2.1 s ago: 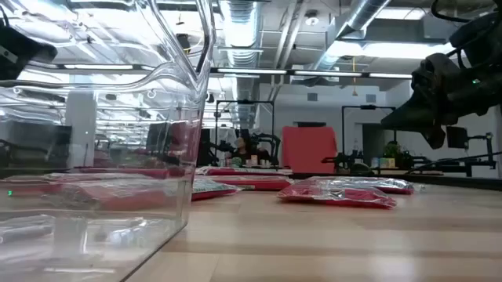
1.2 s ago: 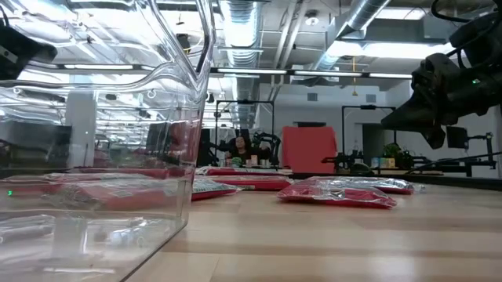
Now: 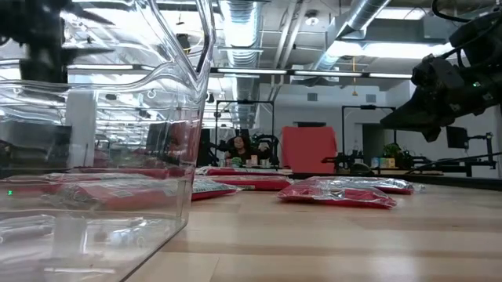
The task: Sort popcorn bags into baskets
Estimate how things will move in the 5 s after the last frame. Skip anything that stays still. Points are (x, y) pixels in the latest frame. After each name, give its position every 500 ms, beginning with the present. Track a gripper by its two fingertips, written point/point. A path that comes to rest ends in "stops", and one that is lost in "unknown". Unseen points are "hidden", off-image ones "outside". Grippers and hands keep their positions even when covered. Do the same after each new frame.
robot's left gripper: (118, 38)/(117, 15) outside outside outside outside outside (136, 94)/(143, 90) (102, 124)/(99, 126) (99, 135)/(90, 137) (109, 123)/(105, 127) (154, 73)/(160, 60)
robot's right gripper: (379, 126)/(379, 129) (377, 123)/(379, 128) (373, 27)/(371, 34) outside outside outside outside outside outside/(305, 1) stops

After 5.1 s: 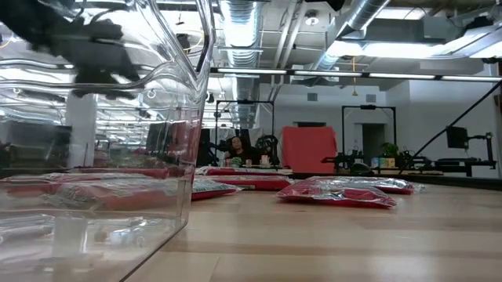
red popcorn bag: (78, 183) (78, 183) (78, 183) (87, 181) (105, 177) (110, 155) (89, 88) (61, 27) (56, 21) (44, 79) (36, 157)
robot's left gripper: (138, 92)/(145, 82) (123, 140)/(127, 143) (149, 142)/(152, 150) (158, 163)/(160, 175) (141, 175)/(142, 176) (148, 141)/(148, 141) (141, 48)/(141, 48) outside outside outside outside
robot's right gripper: outside/(304, 1) outside/(304, 1) outside/(305, 17) (308, 0)/(305, 21) outside/(305, 21) outside/(304, 20) outside/(304, 20) outside/(304, 19) outside/(306, 15) outside/(307, 6) outside

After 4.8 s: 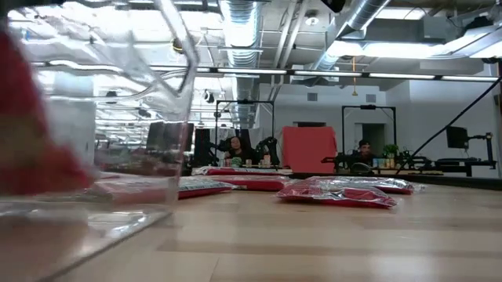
red popcorn bag: (31, 136) (43, 188) (43, 207) stops
red popcorn bag: (122, 179) (122, 179) (122, 179) (122, 179) (122, 179) (122, 179) (123, 179) (126, 178) (135, 172) (155, 143) (161, 111)
red popcorn bag: (155, 190) (155, 190) (155, 190) (155, 190) (155, 190) (155, 190) (157, 189) (168, 189) (178, 190) stops
robot's left gripper: outside outside outside (111, 56)/(126, 48) (98, 127)/(116, 124) (91, 156)/(105, 155) (94, 174)/(108, 168) (103, 180)/(106, 178) (126, 153)/(126, 153) (152, 97)/(152, 97) (161, 55)/(161, 55)
robot's right gripper: outside outside outside outside outside/(305, 8) outside/(299, 16) outside/(292, 18) stops

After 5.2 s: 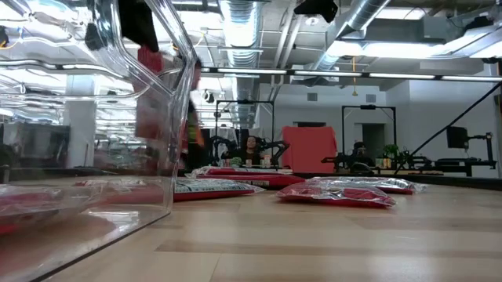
red popcorn bag: (163, 98) (150, 61) (149, 21) (71, 10) (15, 61) (61, 176) stops
robot's left gripper: (161, 44)/(161, 44) outside outside outside outside outside outside (188, 83)/(203, 80) (194, 139)/(218, 131) (191, 159)/(214, 147) (207, 171)/(226, 155)
robot's right gripper: outside/(295, 13) outside/(297, 12) outside/(297, 12) outside/(297, 12) outside/(298, 13) outside/(298, 12) outside/(298, 10) (317, 11)/(315, 32) (326, 26)/(325, 43) (320, 32)/(321, 45) (316, 29)/(317, 42)

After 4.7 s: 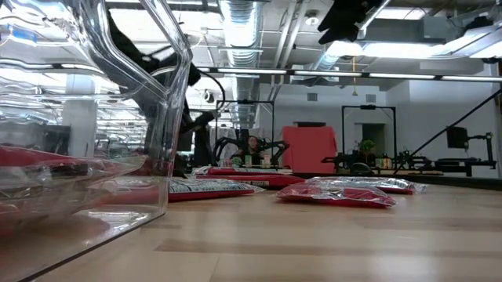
red popcorn bag: (242, 171) (249, 170) (253, 162) (245, 124) (238, 85) (235, 66) (233, 57) (234, 49) (235, 44) (233, 42) (247, 23)
red popcorn bag: (234, 174) (241, 174) (244, 170) (229, 144) (206, 115) (207, 97) (205, 87) (202, 82) (202, 82) (204, 95) (174, 162)
robot's left gripper: (194, 171)/(216, 157) (207, 177)/(221, 168) (222, 153)/(222, 153) (216, 98)/(216, 98) (212, 60)/(212, 60) (206, 42)/(206, 42) (206, 40)/(206, 40) (207, 29)/(207, 29) (207, 29)/(207, 29) (207, 34)/(208, 27) (204, 46)/(211, 13)
robot's right gripper: (317, 30)/(318, 43) (315, 29)/(317, 43) (316, 30)/(317, 43) (311, 24)/(313, 38) (290, 27)/(293, 44) (271, 44)/(276, 63) (258, 44)/(262, 65) (262, 44)/(265, 64) (254, 32)/(254, 50) (252, 42)/(252, 44) (265, 24)/(265, 25)

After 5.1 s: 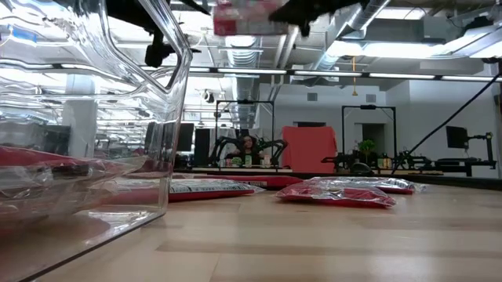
red popcorn bag: (250, 18) (257, 8) hidden hidden (200, 2) (197, 2) hidden hidden hidden hidden hidden
robot's left gripper: (204, 44)/(211, 10) (210, 20)/outside (211, 12)/outside outside outside outside outside outside outside outside outside
robot's right gripper: (269, 13)/(269, 14) outside outside outside outside outside outside outside outside outside outside

